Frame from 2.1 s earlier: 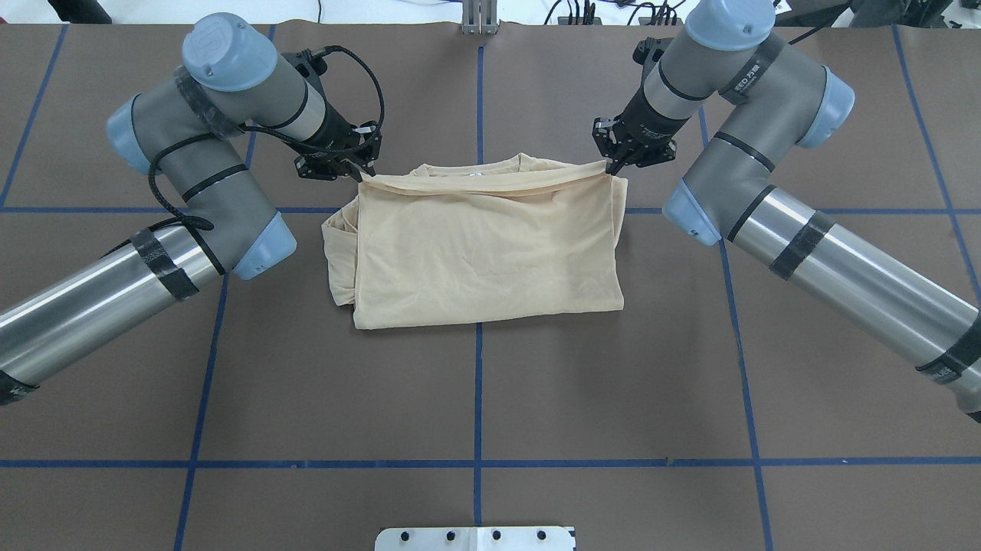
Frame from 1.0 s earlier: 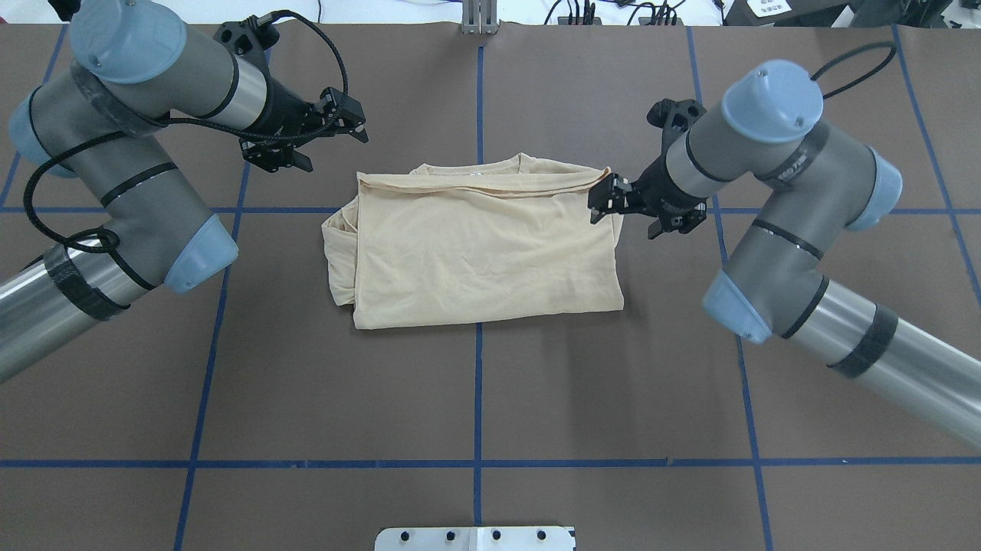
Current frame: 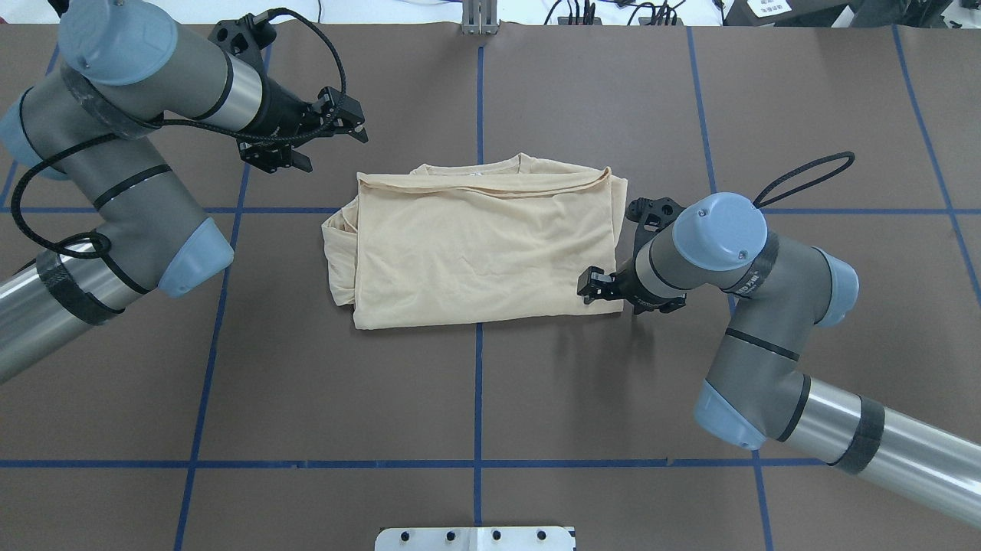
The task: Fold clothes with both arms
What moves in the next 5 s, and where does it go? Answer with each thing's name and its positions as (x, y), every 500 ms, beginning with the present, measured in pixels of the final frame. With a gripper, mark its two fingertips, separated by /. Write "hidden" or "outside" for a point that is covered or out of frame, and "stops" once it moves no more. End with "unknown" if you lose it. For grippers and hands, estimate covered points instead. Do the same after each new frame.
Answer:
cream T-shirt: (480, 245) (480, 245) (481, 246) (532, 293) (559, 327) (582, 359) (605, 391) (610, 398) stops
robot's left gripper: (312, 164)/(363, 138) (307, 169)/(358, 143) (306, 171)/(357, 145) (307, 171)/(357, 146) (302, 177)/(352, 152) (297, 187)/(347, 163) (337, 242)/(388, 218) (404, 351)/(454, 320) (427, 415)/(478, 385) (432, 420)/(478, 393) (437, 413)/(476, 391)
robot's right gripper: (587, 298)/(635, 308) (600, 302)/(610, 304) (610, 305)/(612, 306) (665, 366)/(667, 366) (702, 479)/(704, 479) (689, 535)/(704, 539) (630, 386)/(688, 403) (622, 285)/(684, 301) (617, 261)/(680, 276) stops

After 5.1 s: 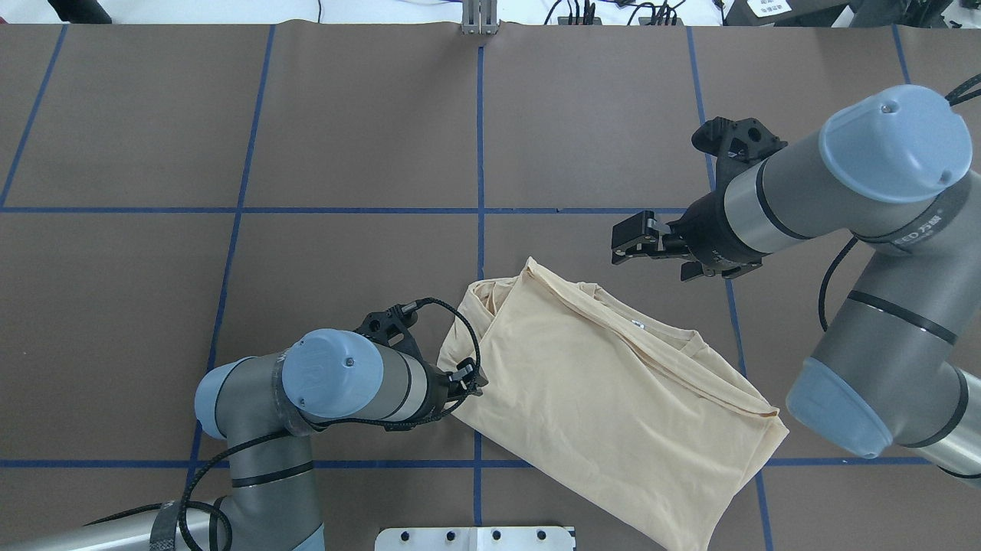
cream T-shirt: (610, 398) (610, 398) (610, 398) (610, 398) (607, 394) (578, 374) (541, 345) (525, 322) (508, 298) (495, 280) (495, 280)
robot's left gripper: (438, 411)/(477, 389) (439, 406)/(476, 385) (443, 405)/(475, 387) (455, 400)/(469, 392) (462, 379)/(463, 378) (440, 311)/(441, 310) (417, 245)/(418, 244) (429, 188)/(430, 188) (422, 163)/(423, 163) (410, 161)/(427, 153) (356, 185)/(405, 163)
robot's right gripper: (616, 258)/(679, 273) (615, 259)/(678, 274) (615, 259)/(678, 274) (615, 258)/(678, 274) (618, 254)/(681, 271) (620, 253)/(683, 269) (623, 251)/(686, 268) (626, 250)/(689, 267) (628, 250)/(691, 266) (622, 250)/(685, 266) (582, 272)/(643, 281)

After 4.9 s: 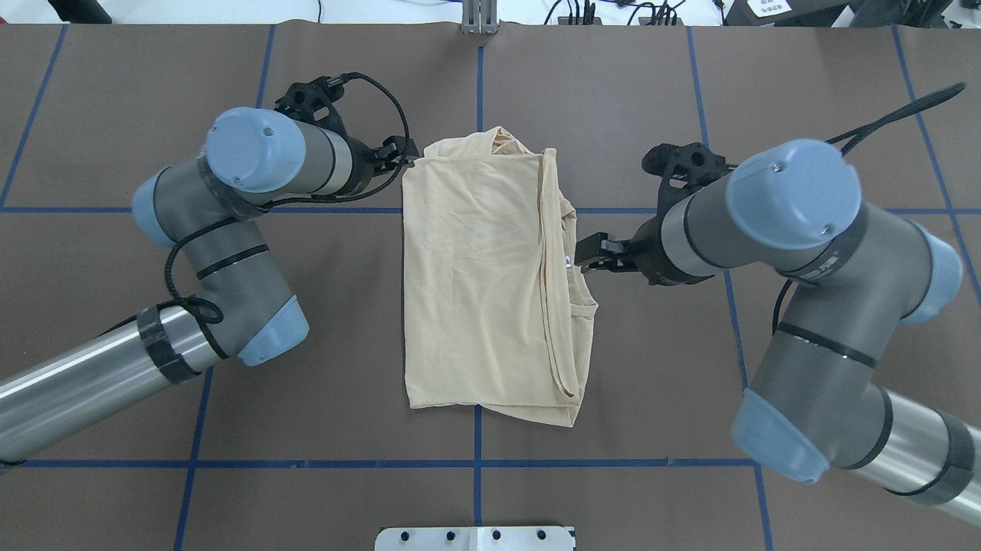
robot's left gripper: (362, 183)/(410, 161) (318, 197)/(371, 177) (310, 204)/(363, 185) (310, 206)/(363, 186) stops
robot's right gripper: (587, 267)/(649, 277) (551, 325)/(611, 321) (549, 374)/(607, 361) (550, 386)/(607, 370) (559, 389)/(615, 373) (581, 383)/(637, 368) (607, 386)/(664, 369) (583, 341)/(641, 324) (549, 295)/(603, 277) (554, 287)/(605, 269) (581, 278)/(632, 260)

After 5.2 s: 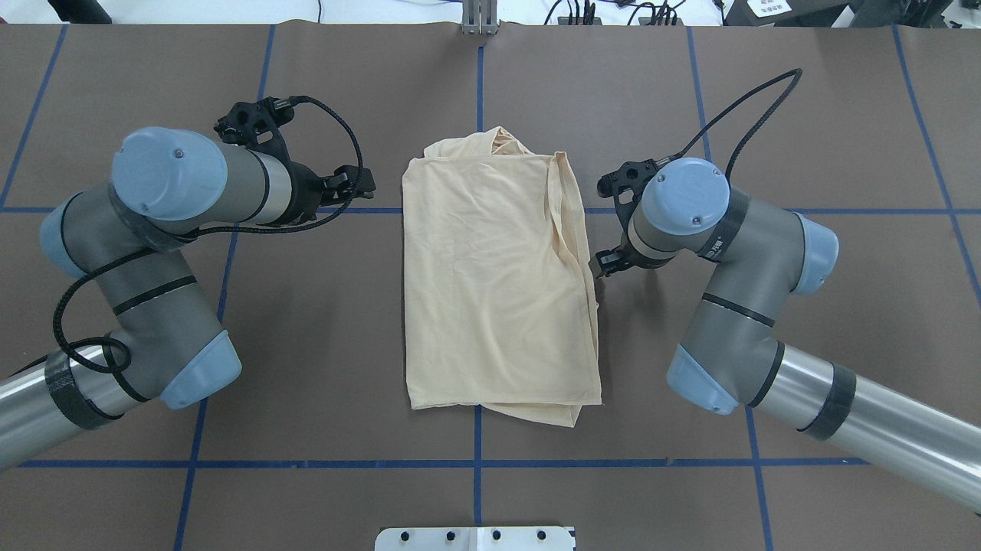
robot's left gripper: (315, 211)/(368, 192) (315, 211)/(368, 192) (316, 211)/(368, 192) (317, 211)/(369, 192) (316, 212)/(368, 193) (318, 211)/(370, 192) (320, 210)/(372, 191) (357, 267)/(407, 241) (417, 367)/(463, 333) (405, 398)/(452, 363) (389, 421)/(439, 387)
robot's right gripper: (607, 270)/(658, 252) (603, 249)/(654, 230) (558, 216)/(610, 197) (551, 219)/(602, 200) (552, 237)/(601, 218) (572, 244)/(620, 225) (602, 219)/(651, 202) (604, 226)/(656, 213) (606, 250)/(662, 250) (597, 274)/(654, 275) (596, 278)/(653, 279)

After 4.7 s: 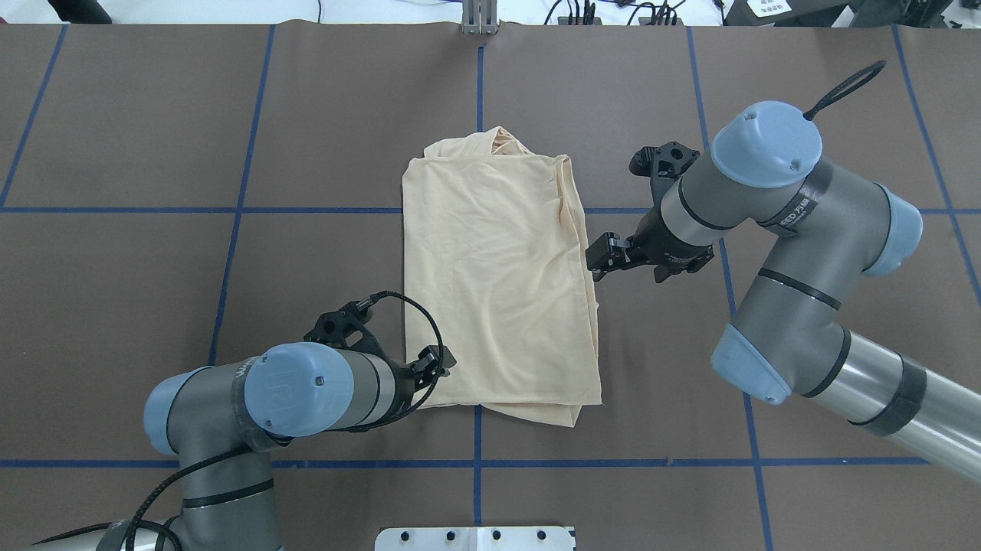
robot's left gripper: (395, 405)/(444, 370) (391, 425)/(441, 391) (407, 417)/(440, 395) (405, 411)/(438, 389) (406, 409)/(436, 389) (413, 405)/(432, 392) (423, 394)/(424, 393) (423, 383)/(424, 383) stops
robot's right gripper: (596, 276)/(653, 277) (596, 278)/(653, 279) (596, 278)/(653, 279) (596, 278)/(653, 279) (596, 278)/(653, 279) (597, 278)/(654, 279) (599, 279)/(656, 280) (591, 284)/(650, 290) (561, 333)/(618, 356) (561, 359)/(615, 389) (556, 381)/(610, 410)

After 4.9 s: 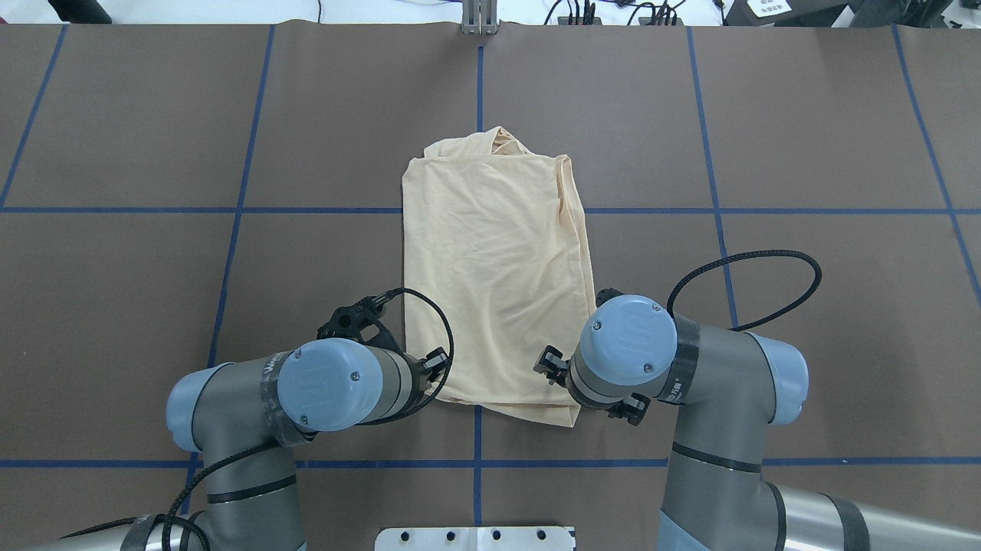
cream T-shirt: (498, 280) (498, 280) (498, 280) (498, 280) (499, 281) (500, 282) (500, 286) (500, 299) (500, 309) (500, 302) (500, 279)
robot's left gripper: (424, 382)/(424, 381) (423, 381)/(424, 381) (423, 381)/(424, 381) (423, 381)/(424, 381) (423, 381)/(424, 381) (423, 381)/(424, 381) (422, 384)/(422, 383) (432, 430)/(433, 430) (432, 455)/(433, 455) (413, 367)/(414, 366) (415, 254)/(415, 253)
robot's right gripper: (556, 379)/(610, 408) (552, 388)/(606, 416) (549, 388)/(602, 416) (543, 386)/(596, 414) (552, 392)/(583, 408) (565, 399)/(567, 400) (562, 396)/(564, 397) (563, 421)/(566, 423) (568, 442)/(570, 443) (574, 334)/(576, 336) (555, 240)/(558, 241)

